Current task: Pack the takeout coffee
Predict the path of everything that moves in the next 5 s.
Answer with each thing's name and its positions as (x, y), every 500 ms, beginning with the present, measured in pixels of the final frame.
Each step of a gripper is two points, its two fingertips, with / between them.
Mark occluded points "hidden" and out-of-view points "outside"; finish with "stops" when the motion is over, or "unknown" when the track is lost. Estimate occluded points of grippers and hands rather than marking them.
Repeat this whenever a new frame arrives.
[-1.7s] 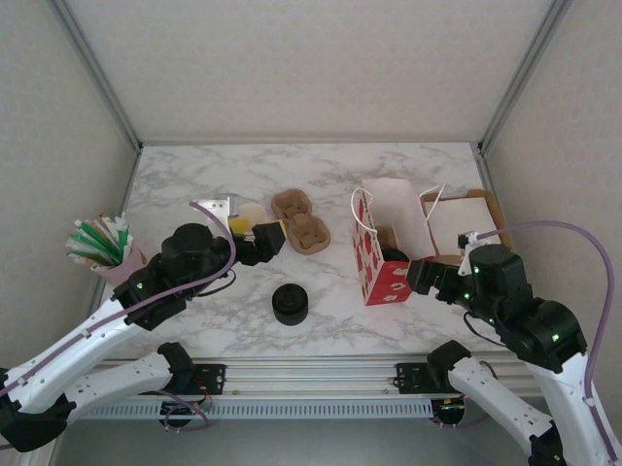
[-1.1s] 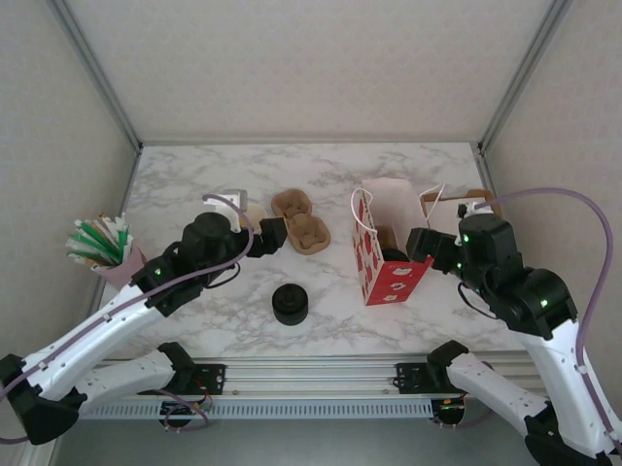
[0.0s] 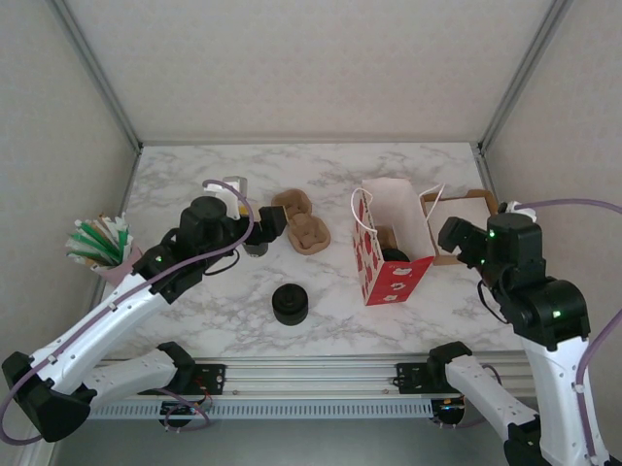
robot's left gripper: (246, 208)/(280, 208) (230, 209)/(264, 204) (217, 212)/(245, 204) (207, 215)/(233, 206) (162, 214)/(184, 201) (124, 250)/(147, 226) (117, 258)/(133, 237) (116, 253)/(130, 238) (118, 251)/(129, 240) (116, 253)/(128, 240) (119, 256)/(129, 246)
robot's right gripper: (454, 225)/(495, 245) (449, 233)/(489, 253) (458, 220)/(492, 246) (453, 221)/(480, 248) (440, 211)/(469, 232) (392, 219)/(417, 222) (355, 239)/(377, 232) (354, 235)/(378, 228) stops

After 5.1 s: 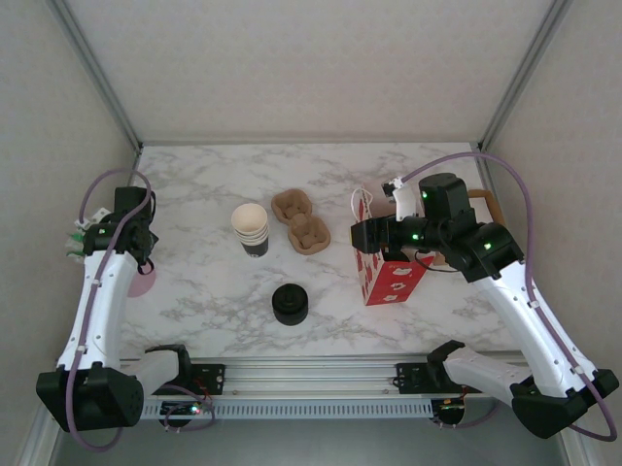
white wrapped straw: hidden hidden hidden hidden hidden hidden hidden (127, 178) (198, 169) (268, 171) (338, 173)
robot's left gripper: (117, 257)/(129, 245) (119, 253)/(126, 245) (119, 250)/(120, 249) (111, 238)/(112, 238) (105, 225)/(105, 225) (84, 209)/(85, 209) (68, 204)/(68, 204) (111, 179)/(111, 179) (166, 160)/(166, 160) (263, 163)/(263, 163) (327, 158)/(327, 158)
robot's right gripper: (351, 232)/(375, 226) (350, 233)/(375, 226) (350, 233)/(375, 226) (350, 233)/(375, 226) (350, 233)/(375, 226) (349, 230)/(374, 224) (347, 231)/(371, 225) (350, 224)/(375, 217) (381, 207)/(413, 204) (438, 211)/(477, 219) (457, 221)/(500, 233)

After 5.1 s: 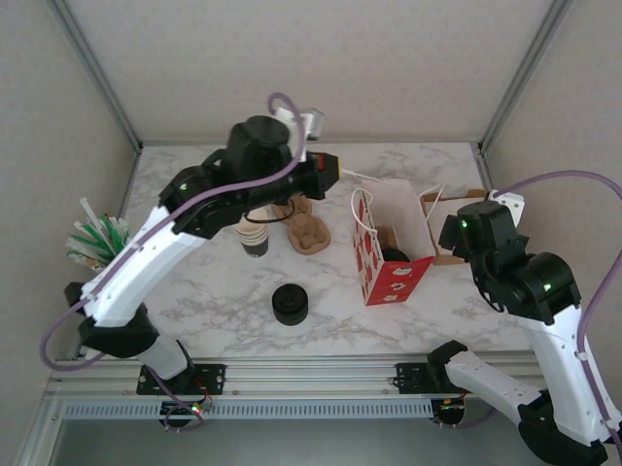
white wrapped straw: (352, 174) (365, 181) hidden hidden hidden hidden hidden hidden hidden hidden hidden
robot's left gripper: (339, 164)/(339, 164) (376, 182)/(376, 182) (399, 204)/(399, 204) (403, 208)/(407, 210) (401, 204)/(421, 214) (367, 175)/(409, 194) (280, 163)/(316, 165) (270, 164)/(300, 156) (270, 162)/(298, 152) (291, 169)/(316, 161) (328, 174)/(352, 172)
robot's right gripper: (458, 223)/(500, 236) (457, 231)/(498, 246) (456, 237)/(496, 252) (455, 241)/(494, 256) (451, 244)/(490, 258) (459, 245)/(502, 263) (460, 247)/(501, 268) (453, 219)/(494, 240) (473, 188)/(508, 216) (465, 208)/(493, 229) (451, 223)/(473, 236)

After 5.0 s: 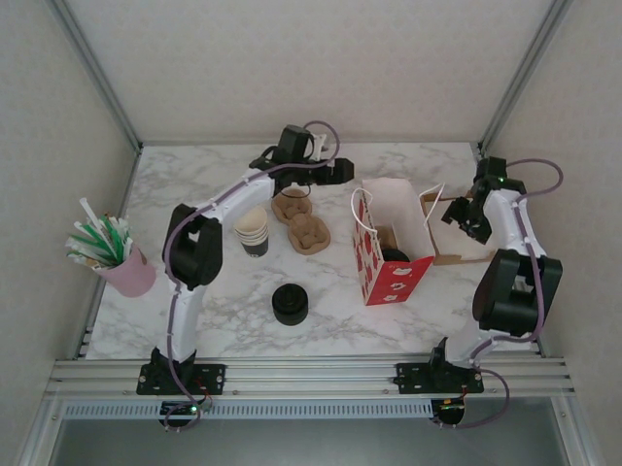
white paper napkin: (462, 227) (462, 227) (462, 227) (462, 227) (462, 227) (463, 225) (466, 222) (467, 204) (466, 175) (466, 146) (431, 155)
robot's left gripper: (328, 175)/(353, 172) (334, 182)/(358, 181) (335, 181)/(358, 179) (337, 182)/(360, 180) (339, 183)/(362, 182) (339, 183)/(362, 182) (338, 183)/(362, 182) (331, 173)/(355, 172) (310, 160)/(336, 159) (292, 161)/(313, 165) (312, 181)/(326, 186)
robot's right gripper: (451, 223)/(473, 236) (451, 221)/(470, 232) (448, 227)/(467, 236) (449, 227)/(464, 234) (453, 227)/(462, 232) (456, 225)/(462, 228) (464, 217)/(466, 218) (477, 200)/(477, 200) (491, 169)/(491, 170) (482, 148)/(482, 148) (415, 163)/(415, 163)

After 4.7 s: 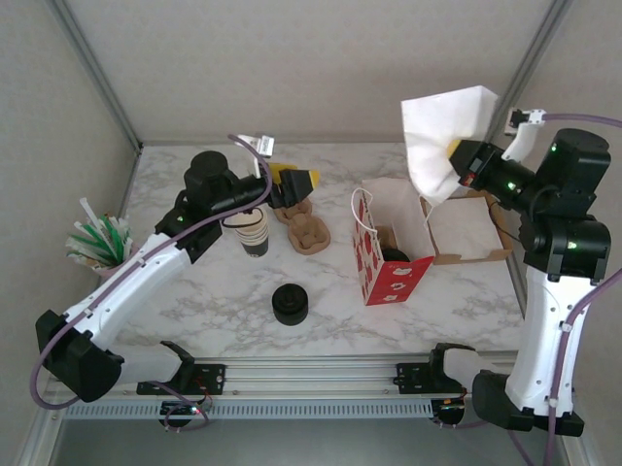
white paper napkin: (444, 140) (422, 166) (399, 192) (398, 201) (404, 214) (403, 220) (398, 224) (394, 227) stops
robot's left gripper: (297, 169)/(316, 174) (328, 194)/(340, 200) (348, 206)/(356, 208) (355, 204)/(355, 204) (352, 202)/(353, 202) (352, 202)/(352, 202) (352, 201)/(352, 201) (351, 201)/(352, 201) (349, 200)/(353, 201) (334, 188)/(352, 194) (287, 176)/(310, 185)
robot's right gripper: (452, 146)/(452, 146) (408, 176)/(408, 177) (404, 196)/(404, 196) (408, 201)/(408, 201) (408, 218)/(409, 218) (403, 219)/(403, 219) (390, 228)/(390, 228) (386, 230)/(392, 230) (388, 220)/(402, 219) (394, 202)/(424, 203) (413, 217)/(454, 215)

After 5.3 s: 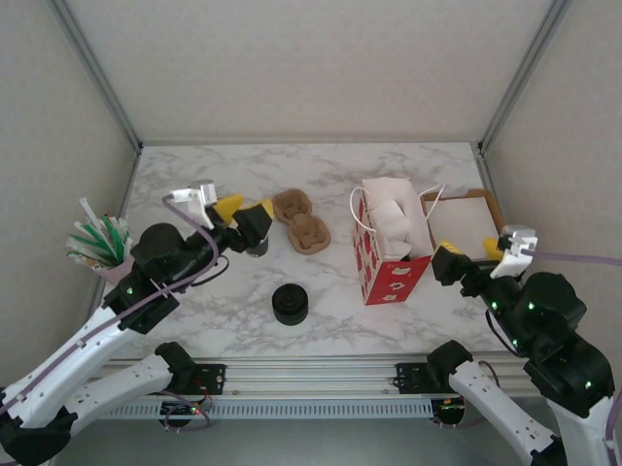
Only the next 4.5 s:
robot's left gripper: (241, 196)/(268, 200) (197, 224)/(229, 212) (168, 213)/(195, 194) (166, 207)/(195, 190) (172, 223)/(206, 215) (168, 224)/(202, 219) stops
robot's right gripper: (441, 240)/(483, 239) (449, 247)/(493, 254) (455, 218)/(503, 228) (485, 208)/(521, 232) (471, 246)/(499, 269) (445, 243)/(476, 259) (431, 235)/(462, 246) (417, 228)/(449, 235) (411, 224)/(443, 229) (407, 224)/(439, 227)

